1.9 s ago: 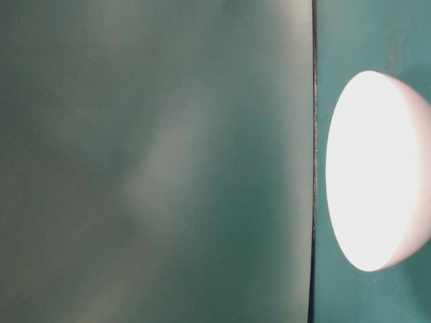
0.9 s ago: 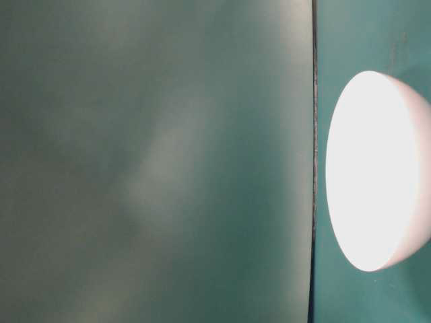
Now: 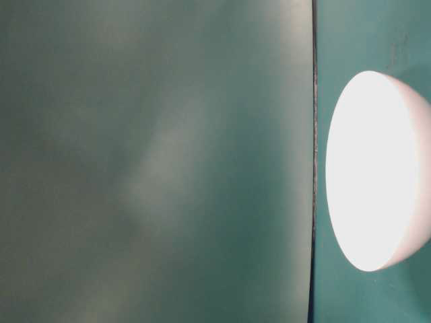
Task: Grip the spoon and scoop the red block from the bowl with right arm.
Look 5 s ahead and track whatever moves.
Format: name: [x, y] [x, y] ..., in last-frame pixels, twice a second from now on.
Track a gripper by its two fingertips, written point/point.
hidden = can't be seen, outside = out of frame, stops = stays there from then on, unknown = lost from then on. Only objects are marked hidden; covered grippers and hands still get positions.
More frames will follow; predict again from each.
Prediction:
red plastic spoon: hidden [356, 34] [324, 63] [319, 83] [351, 89] [373, 109] [380, 138] [382, 144] [374, 151] [368, 163] [364, 172]
small red block: hidden hidden hidden hidden hidden hidden [411, 203] [404, 202] [393, 208] [384, 217] [376, 225]
robot's right gripper: outside outside [187, 34]/[206, 40] [260, 75]/[264, 77] [291, 74]/[287, 79] [323, 97]/[314, 101] [336, 126]/[325, 129] [333, 129]/[323, 130] [329, 133]/[318, 133] [320, 142]/[310, 140] [315, 151]/[306, 147]

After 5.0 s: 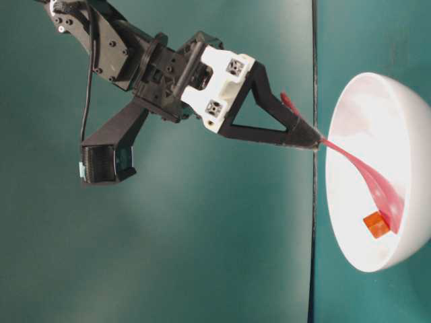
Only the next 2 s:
red plastic spoon: [364, 172] [356, 164] [284, 151] [213, 139] [172, 132]
small red block: [376, 225] [373, 212] [297, 197] [221, 182] [178, 173]
robot's right gripper: [315, 151]/[306, 147] [306, 142]/[297, 139] [275, 106]/[270, 105] [136, 81]/[148, 85] [127, 76]/[140, 80]

